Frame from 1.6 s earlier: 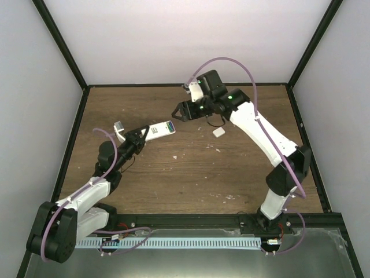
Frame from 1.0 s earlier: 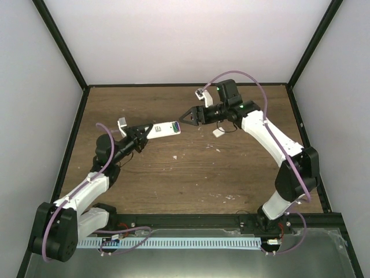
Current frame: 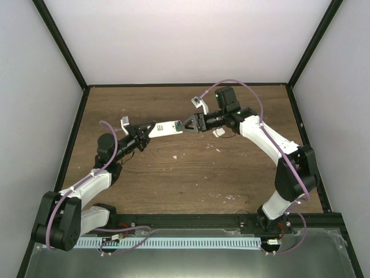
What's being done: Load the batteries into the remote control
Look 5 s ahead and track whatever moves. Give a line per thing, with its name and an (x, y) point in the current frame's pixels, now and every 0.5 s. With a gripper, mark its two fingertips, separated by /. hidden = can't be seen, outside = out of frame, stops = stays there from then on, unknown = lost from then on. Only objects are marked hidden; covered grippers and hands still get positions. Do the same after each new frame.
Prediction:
robot's left gripper: (156, 126)/(155, 124) (156, 126)/(156, 124) (157, 126)/(156, 124) (157, 125)/(156, 123) (157, 125)/(156, 123) (157, 125)/(156, 123) (156, 125)/(155, 123) (156, 124)/(155, 122) (154, 125)/(154, 123) (157, 118)/(157, 116) (163, 118)/(163, 117)
robot's right gripper: (180, 127)/(186, 127) (179, 129)/(183, 129) (178, 128)/(182, 127) (177, 128)/(181, 128) (176, 126)/(180, 126) (176, 126)/(179, 126) (176, 126)/(178, 126) (176, 126)/(178, 126) (180, 119)/(185, 118) (209, 104)/(223, 103) (206, 113)/(217, 113)

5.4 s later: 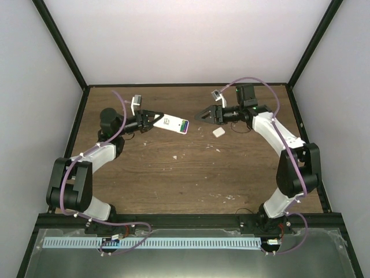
white remote control: (171, 123) (173, 123) (175, 123) (175, 123) (174, 123) (172, 122) (170, 121) (169, 121) (170, 121) (169, 123) (166, 137)
white battery cover: (219, 132) (219, 132) (219, 132) (219, 132) (219, 132) (219, 132) (219, 132) (219, 132) hidden (217, 132) (209, 134)
green battery: (183, 126) (185, 126) (186, 126) (186, 126) (186, 126) (183, 126) (180, 125) (180, 124) (180, 125) (179, 127) (177, 141)
purple battery: (186, 127) (188, 127) (189, 127) (189, 127) (188, 127) (185, 126) (183, 125) (182, 125) (183, 126) (182, 127) (179, 142)
robot's left gripper: (164, 115)/(163, 114) (167, 115)/(167, 114) (167, 115)/(167, 114) (167, 114)/(167, 114) (167, 115)/(167, 114) (163, 115)/(164, 114) (162, 113)/(163, 112) (163, 113)/(164, 112) (164, 114)/(165, 112) (163, 114)/(164, 112) (160, 130)/(161, 129)
robot's right gripper: (196, 118)/(202, 119) (187, 122)/(189, 122) (187, 122)/(188, 123) (187, 122)/(187, 122) (187, 122)/(188, 122) (201, 108)/(207, 107) (212, 123)/(225, 118) (214, 129)/(227, 123) (214, 135)/(226, 130) (217, 134)/(224, 131) (213, 136)/(219, 131)

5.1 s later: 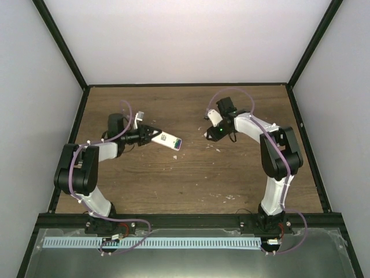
white remote control: (166, 140) (166, 153) stops
white battery cover: (208, 134) (195, 140) (185, 149) (179, 152) (179, 155) (179, 158) hidden hidden hidden (177, 160) (177, 160)
green battery: (176, 144) (176, 157) (177, 159) (176, 159) hidden hidden hidden hidden hidden hidden hidden
purple battery: (179, 144) (179, 157) (179, 159) (179, 160) hidden hidden hidden hidden hidden hidden hidden
robot's left gripper: (161, 132)/(161, 131) (162, 145)/(162, 144) stops
robot's right gripper: (209, 137)/(215, 132) (196, 144)/(201, 138) (186, 153)/(190, 146) (180, 156)/(184, 149) (178, 160)/(182, 154) (178, 162)/(181, 155) (177, 162)/(181, 155) (177, 163)/(181, 155) (176, 165)/(181, 154) (174, 158)/(179, 147) (179, 154)/(185, 143)

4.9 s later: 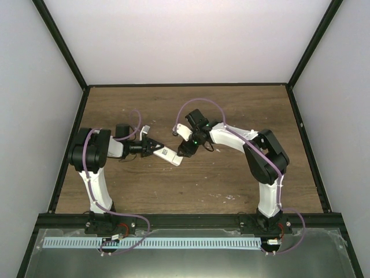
white remote control: (168, 155) (167, 155) (167, 155) (167, 155) (167, 155) (167, 155) (167, 155) (167, 155) (166, 155) (172, 152) (178, 150)
white battery cover: (177, 160) (177, 161) (177, 161) (177, 161) (176, 161) (176, 161) (176, 162) (176, 162) (175, 161) (181, 158) (186, 157)
robot's left gripper: (163, 147)/(163, 146) (163, 147)/(163, 146) (163, 147)/(163, 146) (163, 147)/(163, 146) (163, 147)/(163, 146) (163, 147)/(163, 146) (163, 147)/(163, 146) (163, 147)/(163, 146) (162, 146)/(163, 145) (167, 146)/(167, 145) (178, 137)/(178, 137)
robot's right gripper: (178, 153)/(185, 143) (179, 156)/(185, 146) (177, 156)/(184, 147) (177, 158)/(182, 150) (176, 160)/(181, 153) (176, 161)/(181, 154) (177, 163)/(182, 157) (177, 160)/(181, 156) (175, 159)/(180, 155) (175, 150)/(182, 141) (183, 143)/(189, 135)

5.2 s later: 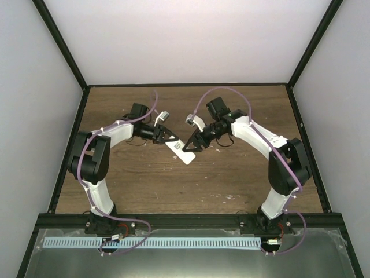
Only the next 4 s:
white remote control: (180, 150) (182, 156) (181, 155) (182, 154) (188, 149) (192, 143) (189, 148) stops
white battery cover: (188, 158) (190, 164) (189, 164) (190, 164) (195, 158) (200, 150) hidden hidden hidden
robot's left gripper: (178, 140)/(178, 139) (180, 144)/(180, 144) (180, 143)/(180, 143) (180, 143)/(181, 143) (154, 132)/(158, 131) (134, 117)/(144, 115) (124, 116)/(136, 112) (122, 116)/(137, 111) (115, 97)/(132, 93)
robot's right gripper: (184, 149)/(189, 142) (184, 154)/(187, 149) (183, 156)/(184, 154) (182, 157)/(183, 157) (190, 152)/(190, 151) (193, 143)/(194, 142) (192, 144)/(192, 143) (185, 154)/(192, 145) (174, 135)/(191, 121)

